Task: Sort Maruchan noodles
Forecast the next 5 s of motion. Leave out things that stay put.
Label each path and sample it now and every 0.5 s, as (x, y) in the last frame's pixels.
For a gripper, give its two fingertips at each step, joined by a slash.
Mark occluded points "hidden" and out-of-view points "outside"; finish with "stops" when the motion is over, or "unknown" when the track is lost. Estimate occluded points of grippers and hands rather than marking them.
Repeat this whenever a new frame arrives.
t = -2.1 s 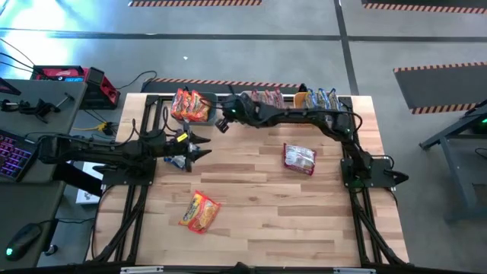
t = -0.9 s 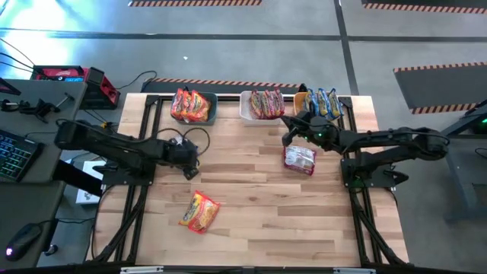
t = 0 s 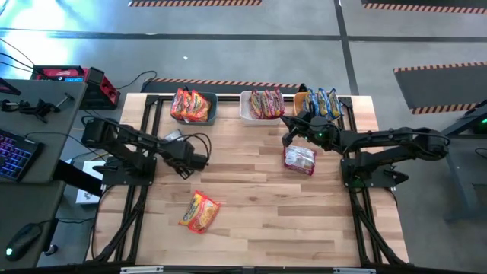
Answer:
blue noodle packet: (174, 147) (174, 150) (178, 148) (182, 150) (181, 150) (183, 150) (191, 152) (199, 155) (214, 158) (218, 164) (218, 167)
robot's left gripper: (169, 154)/(177, 163) (164, 155)/(169, 162) (174, 161)/(174, 161) (193, 162)/(194, 163) (173, 165)/(180, 172) (173, 161)/(179, 167) (179, 164)/(179, 164) (196, 167)/(196, 167) (207, 167)/(207, 167) (213, 169)/(213, 169) (217, 169)/(217, 169)
robot's right gripper: (281, 117)/(281, 117) (281, 117)/(281, 117) (281, 117)/(281, 117) (274, 127)/(274, 127) (274, 126)/(274, 126) (274, 126)/(274, 126) (274, 126)/(274, 126) (273, 129)/(273, 129) (252, 150)/(254, 140) (230, 167)/(226, 154) (227, 169)/(220, 157)

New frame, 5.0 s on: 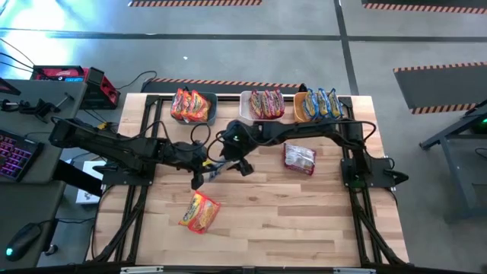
blue noodle packet: (218, 167) (221, 162) (223, 158) (225, 153) (244, 121) (280, 100) (308, 102) stops
robot's left gripper: (217, 169)/(217, 169) (217, 167)/(217, 167) (217, 157)/(219, 162) (220, 149)/(221, 156) (217, 140)/(219, 146) stops
robot's right gripper: (227, 169)/(220, 157) (225, 168)/(222, 160) (224, 162)/(223, 159) (229, 155)/(228, 152) (241, 128)/(242, 125) (276, 99)/(278, 97) (305, 98)/(308, 97) (304, 100)/(307, 100) (302, 103)/(305, 103) (302, 104)/(306, 104) (299, 99)/(308, 98)

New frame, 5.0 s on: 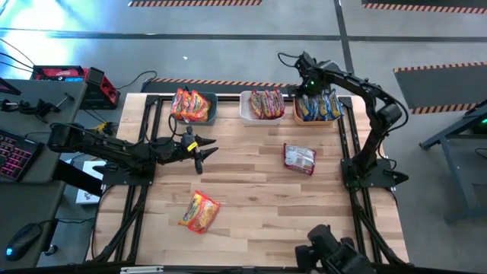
orange noodle packet: (200, 212) (200, 212) (200, 212) (200, 212) (201, 214) (202, 215) (207, 221) (202, 205) (198, 168) (199, 128) (198, 106)
robot's left gripper: (217, 142)/(219, 148) (217, 142)/(219, 148) (219, 149)/(219, 155) (219, 180)/(218, 184) (193, 204)/(196, 208) (187, 204)/(194, 211) (199, 215)/(201, 218) (201, 206)/(201, 206) (197, 163)/(197, 163) (198, 124)/(198, 124) (202, 96)/(202, 96)
robot's right gripper: (299, 99)/(308, 98) (294, 91)/(300, 88) (275, 113)/(275, 113) (274, 125)/(274, 125) (272, 132)/(272, 132) (272, 127)/(272, 127) (272, 124)/(272, 123) stops

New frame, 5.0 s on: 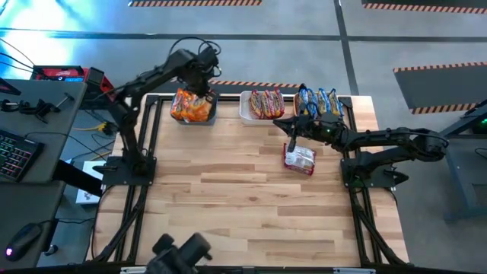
orange noodle packet: (198, 106) (203, 106) (207, 107) stops
robot's left gripper: (202, 96)/(202, 96) (206, 98)/(206, 98) (214, 101)/(214, 101) (215, 100)/(215, 100) (220, 98)/(220, 98) (217, 103)/(217, 103) (213, 104)/(213, 104) (211, 101)/(215, 105) (215, 112)/(220, 119) (221, 141)/(223, 148) (224, 149)/(226, 157)
robot's right gripper: (273, 121)/(273, 121) (273, 123)/(273, 122) (273, 124)/(273, 124) (273, 125)/(273, 125) (273, 127)/(273, 126) (273, 127)/(273, 126) (273, 126)/(273, 125) (273, 126)/(273, 125) (272, 126)/(275, 119) (295, 164)/(298, 155) (297, 171)/(301, 158)

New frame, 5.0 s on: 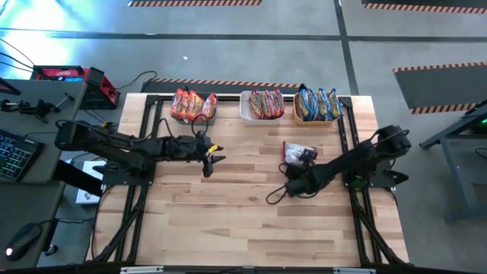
maroon noodle packet: (299, 156) (298, 155) (282, 166) (263, 181) (262, 185) (258, 181) (255, 177) (248, 167) (241, 154) (239, 150) (236, 157)
robot's left gripper: (224, 149)/(226, 157) (224, 152)/(226, 160) (224, 159)/(226, 167) (236, 172)/(236, 183) (255, 179)/(255, 194) (259, 186)/(259, 190) (261, 184)/(261, 184) (242, 164)/(242, 164) (226, 155)/(226, 155) (225, 151)/(225, 151) (222, 154)/(222, 154)
robot's right gripper: (297, 171)/(301, 158) (296, 166)/(297, 162) (284, 173)/(284, 173) (266, 183)/(266, 183) (264, 185)/(264, 185) (266, 185)/(265, 182) (281, 181)/(282, 174) (285, 168)/(287, 161) (274, 172)/(273, 156) (248, 175)/(248, 153) (247, 168)/(249, 147)

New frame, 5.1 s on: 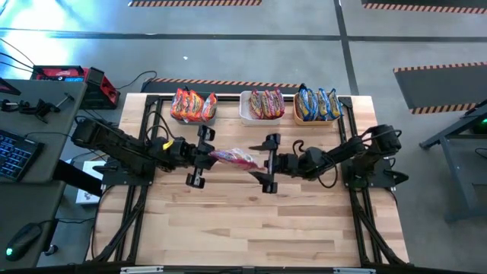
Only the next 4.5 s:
maroon noodle packet: (236, 158) (237, 158) (234, 158) (233, 161) (232, 151) (237, 132) (243, 113) (248, 94) (251, 99) (251, 103)
robot's left gripper: (222, 154)/(222, 154) (222, 153)/(222, 153) (221, 151)/(221, 151) (221, 151)/(221, 151) (227, 144)/(227, 149) (215, 129)/(218, 137) (217, 132)/(219, 137) stops
robot's right gripper: (248, 169)/(249, 148) (248, 176)/(248, 154) (240, 175)/(239, 154) (240, 173)/(240, 163) (237, 158)/(237, 157) (245, 111)/(245, 110) (249, 80)/(249, 80) (245, 86)/(245, 86) (253, 95)/(253, 95) (253, 98)/(253, 98)

